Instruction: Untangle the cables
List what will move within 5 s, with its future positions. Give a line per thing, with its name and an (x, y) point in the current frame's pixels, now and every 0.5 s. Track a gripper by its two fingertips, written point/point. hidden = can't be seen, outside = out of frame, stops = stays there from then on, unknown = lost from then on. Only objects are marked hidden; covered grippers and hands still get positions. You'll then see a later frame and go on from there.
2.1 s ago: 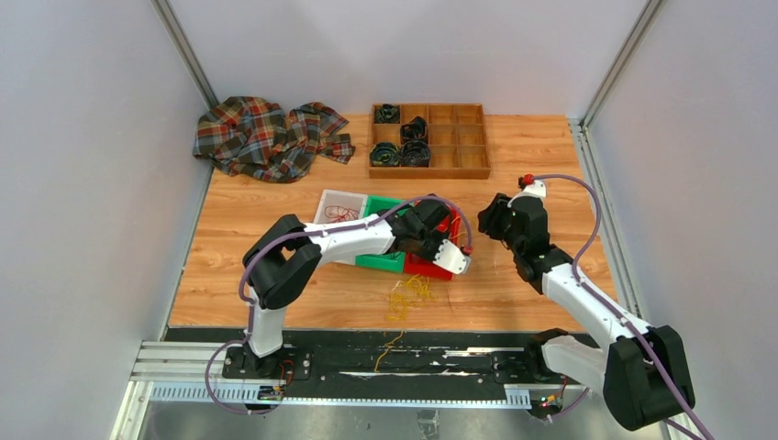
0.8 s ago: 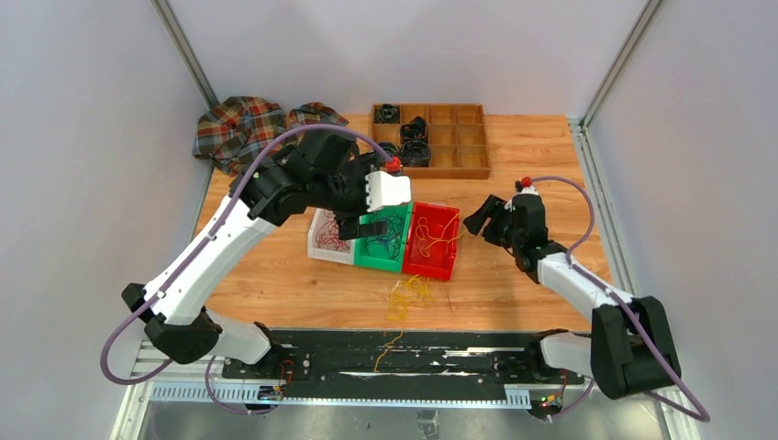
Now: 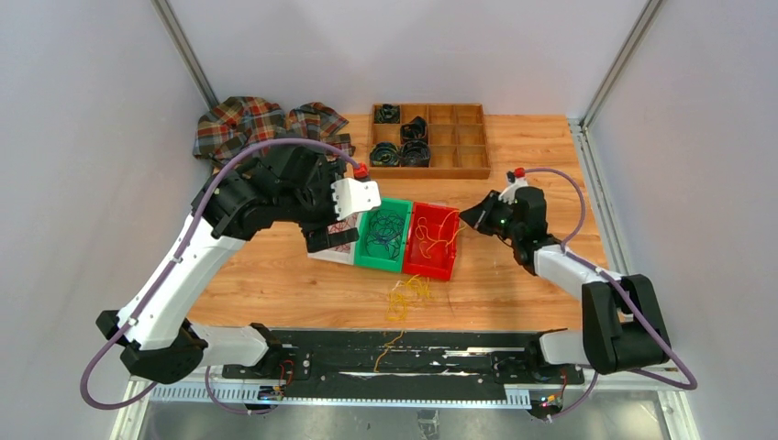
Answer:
yellow cable: (405, 309) (405, 309) (405, 309) (405, 309) (405, 309) (400, 311) (379, 273) (363, 286) (355, 297) (338, 295) (337, 282)
yellow cable: (410, 295) (410, 295) (410, 295) (410, 295) (410, 295) (407, 297) (396, 286) (380, 295) (375, 302) (365, 300) (358, 289)
robot's left gripper: (333, 193)/(342, 237) (328, 196)/(336, 240) (324, 196)/(331, 241) (318, 197)/(326, 242) (311, 194)/(323, 237) (303, 212)/(316, 250) (304, 214)/(317, 253) (334, 239)/(335, 268) (345, 259)/(342, 279) (345, 270)/(345, 271) (335, 251)/(335, 251)
robot's right gripper: (460, 214)/(461, 214) (431, 218)/(432, 218) (422, 224)/(429, 221) (421, 207)/(438, 199) (415, 251)/(430, 242) (395, 290)/(408, 279) (393, 273)/(394, 272) (370, 270)/(371, 269) (357, 279)/(358, 278) (351, 277)/(351, 276) (372, 256)/(388, 232)

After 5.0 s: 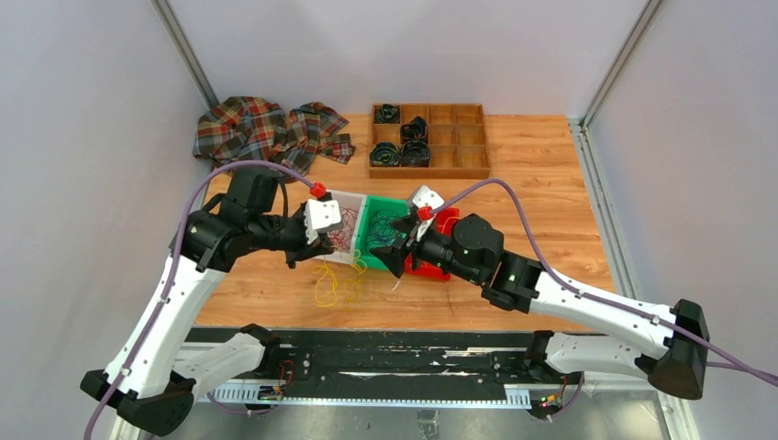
yellow cable: (337, 282) (327, 275) (321, 259) (294, 239) (285, 206) (317, 201) (369, 224) (414, 232) (430, 235) stops
yellow cable: (357, 288) (357, 286) (366, 280) (378, 283) (374, 292) stops
robot's left gripper: (335, 250)/(335, 250) (332, 237)/(332, 237) (321, 227)/(321, 227) (290, 206)/(290, 206) (247, 139)/(248, 139) (292, 171)/(292, 171) (358, 189)/(358, 189) (418, 196)/(418, 196) (434, 204)/(434, 204) (434, 209)/(439, 228) (392, 176)/(404, 211)
robot's right gripper: (370, 249)/(387, 225) (344, 257)/(361, 230) (348, 243)/(362, 228) (355, 245)/(364, 237) (364, 265)/(378, 255) (357, 228)/(378, 205) (392, 225)/(415, 207) (478, 210)/(506, 210) (493, 215)/(521, 216) (498, 217)/(526, 219) (468, 220)/(495, 216)

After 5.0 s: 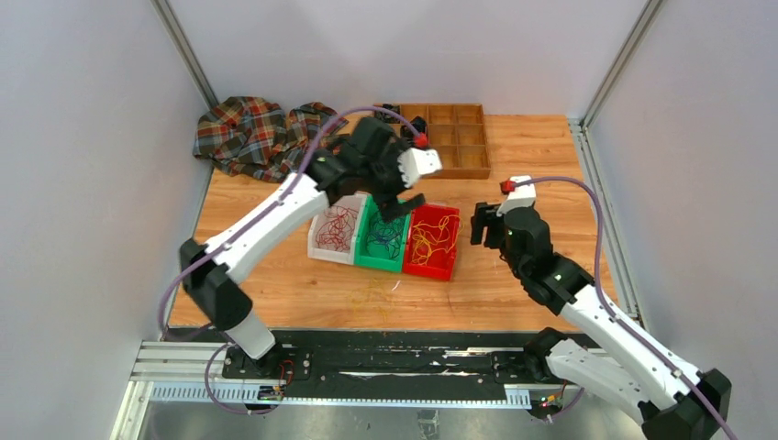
yellow cable: (374, 292) (374, 292) (374, 291) (372, 278) (396, 242) (423, 244) (427, 244) (427, 243) (433, 237) stops
robot's left gripper: (398, 177)/(409, 213) (301, 175)/(326, 206) (289, 185)/(315, 217) (292, 188)/(316, 221) (297, 192)/(320, 225) (297, 190)/(320, 224) (297, 188)/(320, 222) (297, 187)/(320, 221) (278, 174)/(308, 202) (257, 208)/(288, 219) (272, 231)/(302, 236)
robot's right gripper: (472, 218)/(500, 215) (377, 275)/(395, 256) (373, 294)/(384, 284) (365, 275)/(365, 275) (407, 230)/(408, 229) (438, 232)/(439, 232) (442, 227)/(443, 227) (430, 225)/(448, 215) (440, 208)/(469, 197) (523, 227)/(557, 235) (551, 241)/(580, 254)

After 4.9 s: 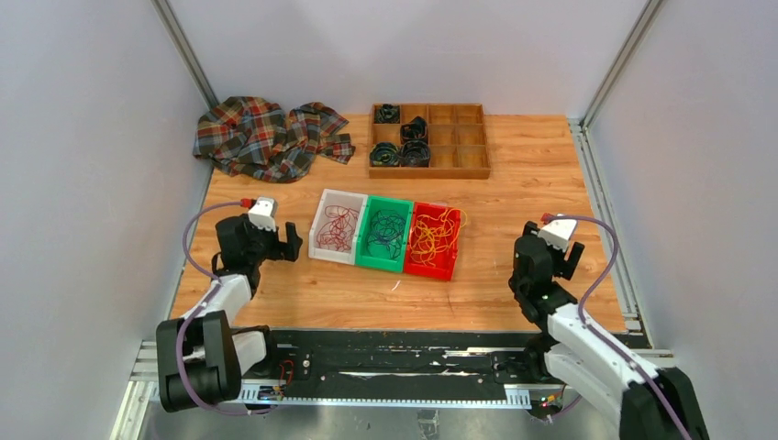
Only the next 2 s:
robot's left gripper: (271, 233)/(301, 239) (268, 210)/(298, 213) (275, 215)/(307, 220) (275, 207)/(308, 212) (275, 207)/(308, 212)
robot's right gripper: (546, 236)/(575, 250) (541, 232)/(570, 243) (522, 226)/(552, 230) (521, 220)/(551, 223) (520, 220)/(551, 223)

